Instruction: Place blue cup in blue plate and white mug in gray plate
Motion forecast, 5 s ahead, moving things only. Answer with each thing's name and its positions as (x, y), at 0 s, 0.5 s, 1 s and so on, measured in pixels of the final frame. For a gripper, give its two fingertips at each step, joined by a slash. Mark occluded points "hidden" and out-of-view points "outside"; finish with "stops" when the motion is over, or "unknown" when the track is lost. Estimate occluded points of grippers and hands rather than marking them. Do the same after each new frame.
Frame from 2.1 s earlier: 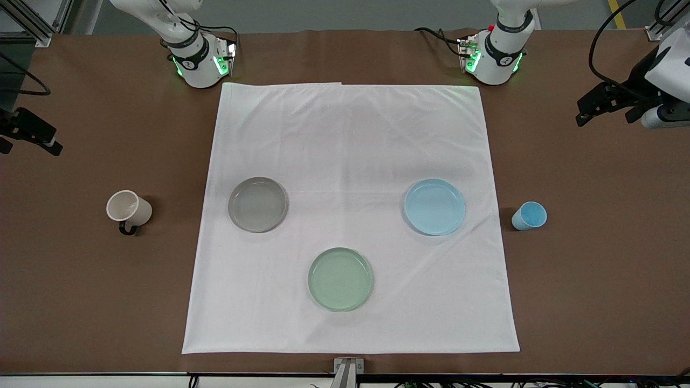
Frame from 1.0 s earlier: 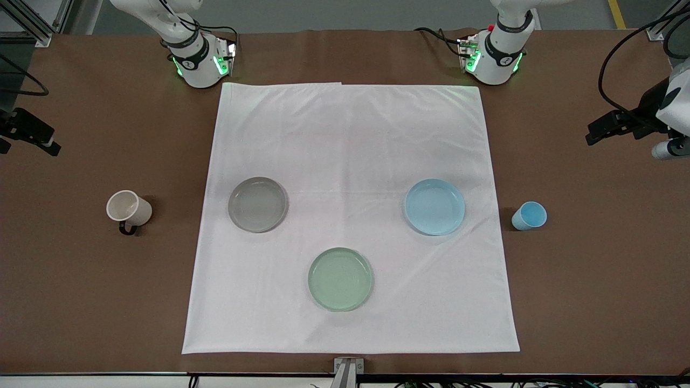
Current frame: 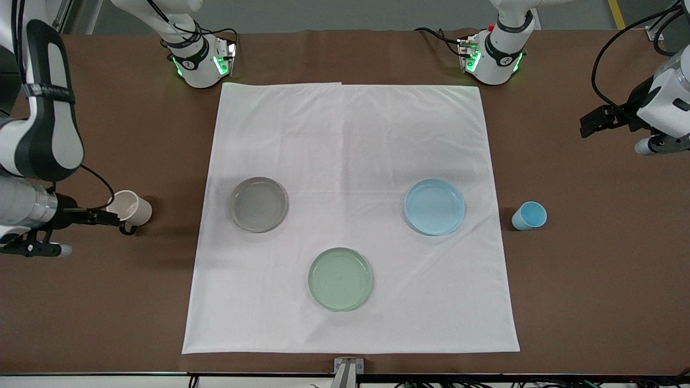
blue cup: (529, 216) (529, 216) (529, 216) (529, 216) (529, 216) (529, 216) (517, 216) (460, 205) (436, 199) stops
white mug with black handle: (129, 210) (129, 210) (129, 210) (129, 210) (129, 210) (129, 210) (129, 210) (129, 210) (136, 206) (190, 194) (247, 192)
robot's left gripper: (583, 134)/(627, 128) (572, 146)/(613, 140) (545, 185)/(582, 180) (537, 202)/(569, 197) (532, 211)/(558, 206) (534, 215)/(546, 213) (533, 216)/(535, 215) (466, 202)/(467, 202) (440, 199)/(448, 196) (472, 212)/(503, 199) (562, 192)/(603, 180)
robot's right gripper: (82, 220)/(116, 222) (104, 230)/(134, 231) (62, 176)/(100, 174) (72, 211)/(107, 212) (96, 238)/(126, 237) (107, 237)/(134, 236) (119, 233)/(136, 232) (124, 233)/(133, 232) (122, 233)/(128, 232) (202, 215)/(208, 215) (244, 219)/(250, 218)

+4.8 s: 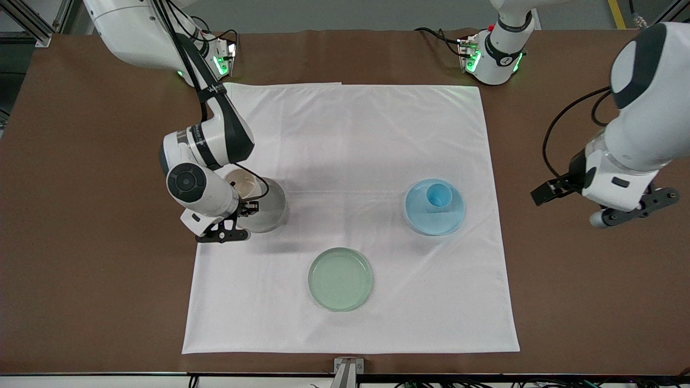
white mug with black handle: (245, 189) (251, 197) stops
robot's left gripper: (538, 200)/(576, 186) (589, 159)/(635, 149) (585, 125)/(630, 120) (578, 108)/(624, 105) (576, 112)/(622, 109) stops
robot's right gripper: (239, 214)/(246, 213) (247, 223)/(253, 223) (249, 223)/(254, 223) (231, 213)/(256, 212) (127, 162)/(162, 162) (74, 154)/(111, 153) (16, 152)/(62, 152) stops

